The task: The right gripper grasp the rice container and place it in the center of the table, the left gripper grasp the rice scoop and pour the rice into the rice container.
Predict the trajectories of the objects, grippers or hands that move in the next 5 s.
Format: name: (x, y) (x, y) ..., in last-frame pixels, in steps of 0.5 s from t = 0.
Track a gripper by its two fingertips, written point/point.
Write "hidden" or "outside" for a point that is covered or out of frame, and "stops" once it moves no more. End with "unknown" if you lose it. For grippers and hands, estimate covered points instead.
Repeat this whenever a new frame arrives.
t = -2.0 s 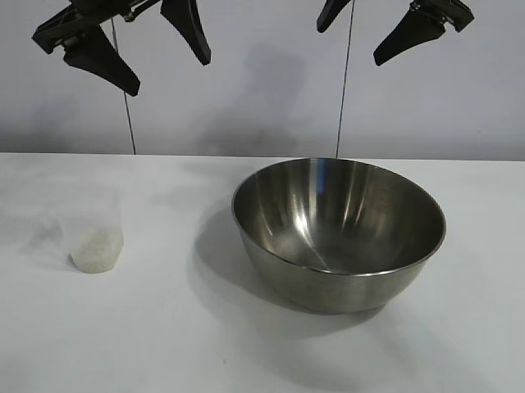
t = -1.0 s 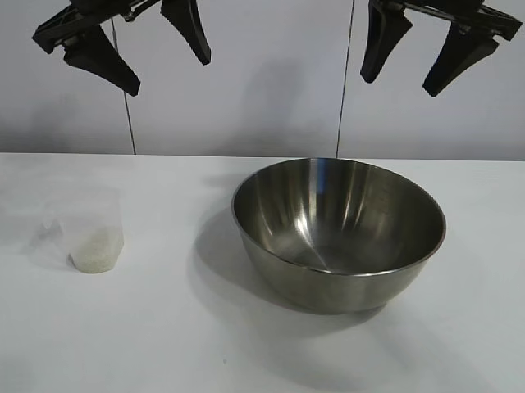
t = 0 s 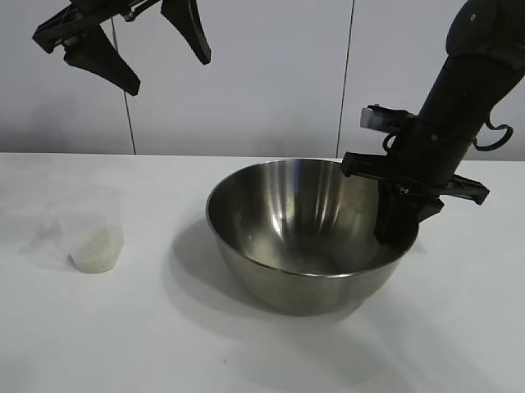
stainless steel bowl: (313, 236) (284, 217) (231, 237) stops
left gripper: (135, 94)/(207, 64) (135, 94)/(207, 64) (136, 94)/(207, 63) (137, 92)/(208, 61) (137, 92)/(208, 61) (142, 81)/(210, 49) (129, 75)/(198, 49) (100, 70)/(152, 47) (87, 89)/(69, 50) (37, 212)/(32, 197) (47, 294)/(42, 267)
right gripper: (381, 242)/(395, 237) (355, 225)/(369, 221) (307, 235)/(329, 235) (287, 203)/(343, 218) (338, 82)/(396, 97) (347, 86)/(407, 98) stops

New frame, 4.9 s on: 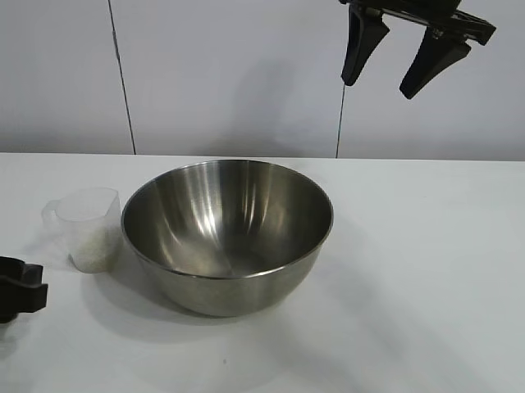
clear plastic rice scoop cup: (88, 229) (88, 229) (88, 229) (87, 228) (86, 227) (83, 201) (101, 148) (160, 148) (188, 123) (186, 109) (185, 128)
white rice: (96, 251) (96, 251) (96, 250) (95, 249) (94, 247) (92, 221) (108, 168) (156, 170) (174, 139) hidden (209, 233)
left gripper: (46, 300)/(41, 271) (54, 268)/(46, 247) (60, 248)/(55, 229) (68, 241)/(55, 223) (75, 234)/(56, 217) (69, 203)/(50, 192) (77, 153)/(65, 126) (132, 169)/(130, 112) (159, 173)/(156, 92) (129, 153)/(167, 68) (138, 151)/(209, 71)
right gripper: (347, 85)/(407, 98) (347, 84)/(406, 97) (345, 83)/(404, 95) (344, 81)/(404, 94) (344, 80)/(403, 93) (343, 79)/(402, 93) (342, 78)/(401, 92) (341, 76)/(399, 90) (340, 75)/(399, 89) stops

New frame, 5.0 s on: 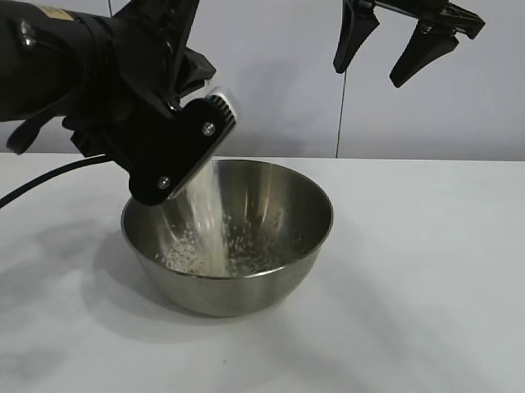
clear plastic rice scoop cup: (185, 129) (158, 92) (129, 59) (72, 82) (53, 163) (60, 203) (58, 227) (48, 213) (44, 207) stops
white rice: (209, 233) (219, 246) (229, 257) stops
left gripper: (139, 151)/(212, 72) (140, 112)/(166, 43) (134, 76)/(117, 18) (45, 83)/(46, 36) (22, 153)/(34, 135) (39, 185)/(37, 169) (48, 206)/(37, 190) (22, 205)/(12, 193) (9, 176)/(0, 169) (39, 98)/(39, 67) (55, 81)/(99, 57)

